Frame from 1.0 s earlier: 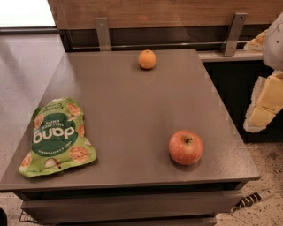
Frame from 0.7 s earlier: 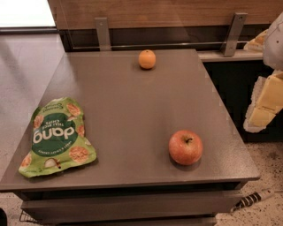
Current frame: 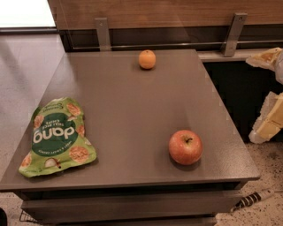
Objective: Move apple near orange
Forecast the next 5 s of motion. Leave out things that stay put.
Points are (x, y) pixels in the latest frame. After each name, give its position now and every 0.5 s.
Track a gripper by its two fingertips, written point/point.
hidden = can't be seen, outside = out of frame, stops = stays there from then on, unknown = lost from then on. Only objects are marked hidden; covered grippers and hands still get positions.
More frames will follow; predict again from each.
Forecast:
robot gripper: (247, 60)/(252, 140) (232, 75)/(241, 149) (219, 84)/(227, 154) (217, 86)/(225, 156) (210, 94)/(217, 164) (201, 104)/(206, 174) (189, 116)/(194, 185) (182, 129)/(181, 175) (180, 134)/(177, 170) (179, 135)/(176, 170) (179, 133)/(176, 168)

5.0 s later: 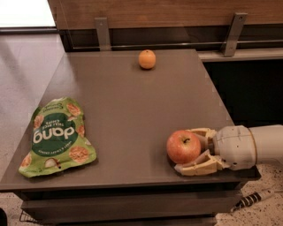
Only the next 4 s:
red apple: (183, 147) (187, 133) (191, 98) (190, 73) (188, 67) (185, 60) (182, 59) (178, 60) (175, 61)
robot gripper: (179, 133)/(176, 168) (182, 121)/(180, 153) (186, 89)/(183, 113) (185, 67)/(182, 86) (183, 61)/(179, 79) (181, 55)/(176, 72) (178, 54)/(173, 70) (175, 56)/(170, 71) (172, 57)/(167, 72)

